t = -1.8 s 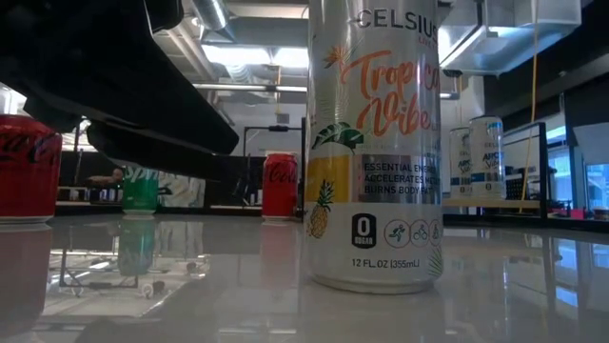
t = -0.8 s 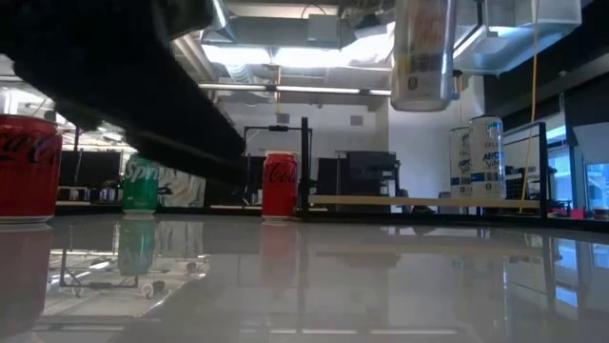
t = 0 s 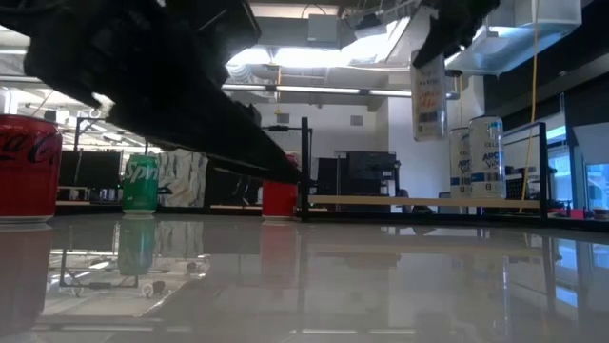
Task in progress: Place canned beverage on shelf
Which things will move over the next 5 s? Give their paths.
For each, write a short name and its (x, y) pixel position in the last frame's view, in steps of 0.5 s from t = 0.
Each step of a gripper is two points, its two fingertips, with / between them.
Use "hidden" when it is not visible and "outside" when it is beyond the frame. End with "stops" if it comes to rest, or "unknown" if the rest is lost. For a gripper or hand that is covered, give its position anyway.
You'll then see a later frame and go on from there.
white Celsius Tropical Vibe can: (429, 95) (431, 125) (432, 155) (425, 157) (425, 162) stops
robot's left gripper: (301, 177)/(282, 159) (315, 181)/(292, 169) (321, 184)/(298, 170) (321, 184)/(299, 171) (321, 184)/(299, 171) (321, 184)/(299, 171) (321, 184)/(300, 168) (320, 169)/(293, 144) (315, 166)/(289, 137) stops
robot's right gripper: (415, 65)/(421, 69) (421, 95)/(426, 100) (420, 128)/(425, 132) (414, 130)/(419, 133) (413, 137)/(419, 140) (418, 125)/(427, 127) (415, 79)/(420, 92) (443, 31)/(434, 62) outside/(487, 38) outside/(482, 0) outside

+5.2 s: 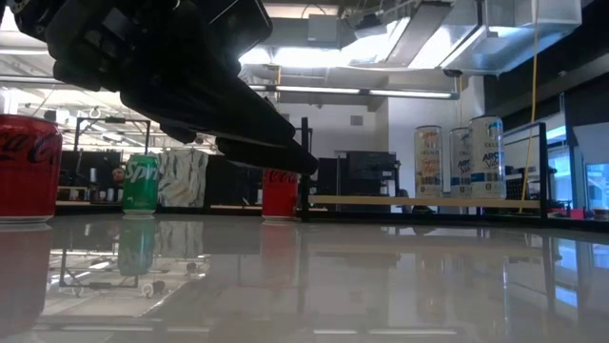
white Celsius Tropical Vibe can: hidden hidden hidden hidden hidden hidden (481, 53) (456, 84) (439, 120) (443, 142) (443, 152)
robot's left gripper: (316, 166)/(291, 137) (316, 165)/(287, 141) (316, 166)/(287, 143) (315, 166)/(287, 144) (315, 166)/(287, 144) (314, 168)/(287, 143) (305, 172)/(273, 145) (314, 165)/(303, 147) (315, 162)/(304, 143) stops
robot's right gripper: outside outside outside outside outside outside outside (453, 51)/(452, 59) (433, 93)/(440, 96) (439, 118)/(447, 120) (438, 125)/(446, 128)

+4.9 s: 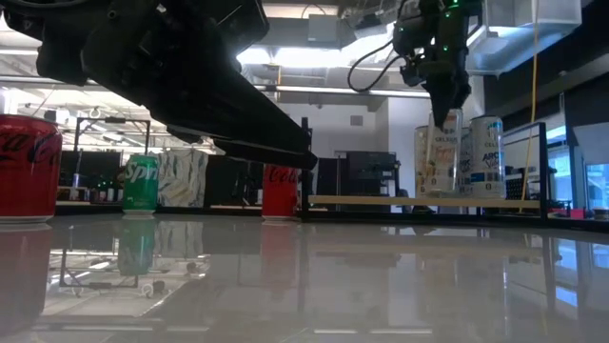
robot's left gripper: (315, 162)/(307, 144) (315, 162)/(306, 144) (315, 162)/(306, 144) (315, 162)/(306, 144) (323, 147)/(318, 121) (292, 87)/(292, 56) (272, 116)/(284, 105) (275, 119)/(285, 117) (270, 119)/(286, 117) (271, 123)/(285, 114) (268, 130)/(280, 118)
robot's right gripper: (439, 125)/(447, 128) (437, 125)/(445, 129) (438, 129)/(446, 132) (437, 117)/(448, 120) (417, 47)/(422, 62) (409, 30)/(396, 52) (409, 84)/(392, 99) (407, 104)/(387, 111) (393, 64)/(374, 79) (394, 84)/(376, 87) (391, 84)/(375, 84)

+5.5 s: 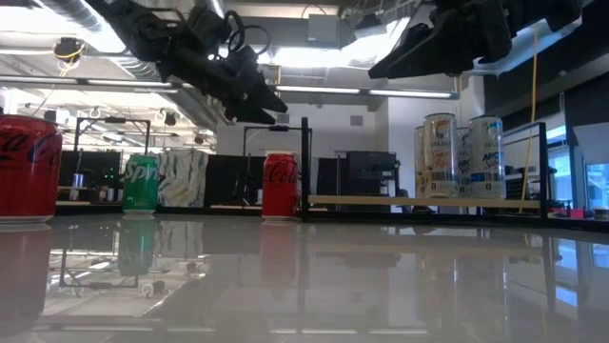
red Coca-Cola can: (280, 186) (280, 186) (280, 186) (280, 186) (260, 141) (272, 99) (290, 66) (340, 76) (365, 109) (374, 141) (377, 159)
robot's left gripper: (276, 123)/(287, 111) (284, 150)/(291, 143) (284, 171)/(290, 167) (283, 175)/(288, 173) (262, 130)/(270, 126) (263, 94)/(272, 84) (288, 49)/(296, 31) (339, 64)/(352, 50) (368, 93)/(381, 82) (370, 129)/(385, 120) (376, 143)/(391, 136)
robot's right gripper: (386, 75)/(371, 77) (391, 84)/(375, 85) (391, 83)/(375, 85) (391, 83)/(375, 85) (390, 81)/(374, 83) (406, 9)/(388, 26) outside outside outside outside outside

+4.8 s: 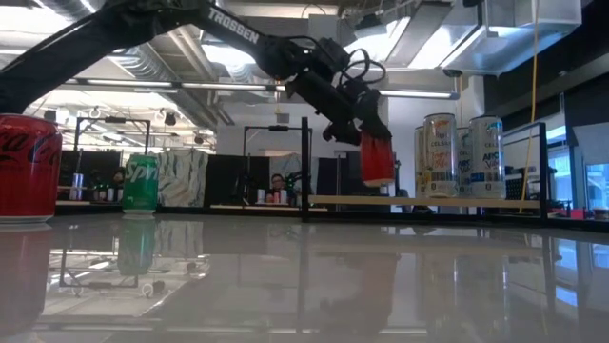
red Coca-Cola can: (377, 157) (378, 162) (379, 167) (379, 168) (381, 168) (384, 167) (384, 167) (385, 167) (387, 167) stops
robot's left gripper: (373, 143)/(388, 135) (375, 149)/(391, 142) (375, 151)/(391, 145) (377, 155)/(392, 150) (379, 151)/(398, 146) (383, 147)/(402, 141) (363, 123)/(380, 119) (350, 147)/(367, 150) (359, 147)/(376, 149) (362, 133)/(377, 134) (313, 70)/(322, 59)

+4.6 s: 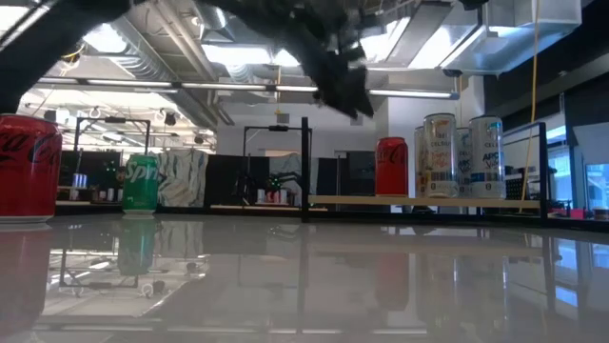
red Coca-Cola can: (21, 170) (21, 170) (21, 170) (21, 170) (21, 170) (22, 170) (40, 165) (115, 143) (222, 126) (282, 147) (297, 167)
robot's left gripper: (358, 118)/(373, 117) (295, 66)/(303, 52) (183, 65)/(187, 45) (109, 81)/(117, 64) (40, 114)/(42, 111) (22, 131)/(21, 135) (25, 147)/(21, 148) (112, 122)/(113, 109) (221, 112)/(219, 96) (282, 129)/(281, 113) (292, 146)/(292, 129)
robot's right gripper: outside outside outside outside outside outside outside outside outside outside outside/(410, 2)

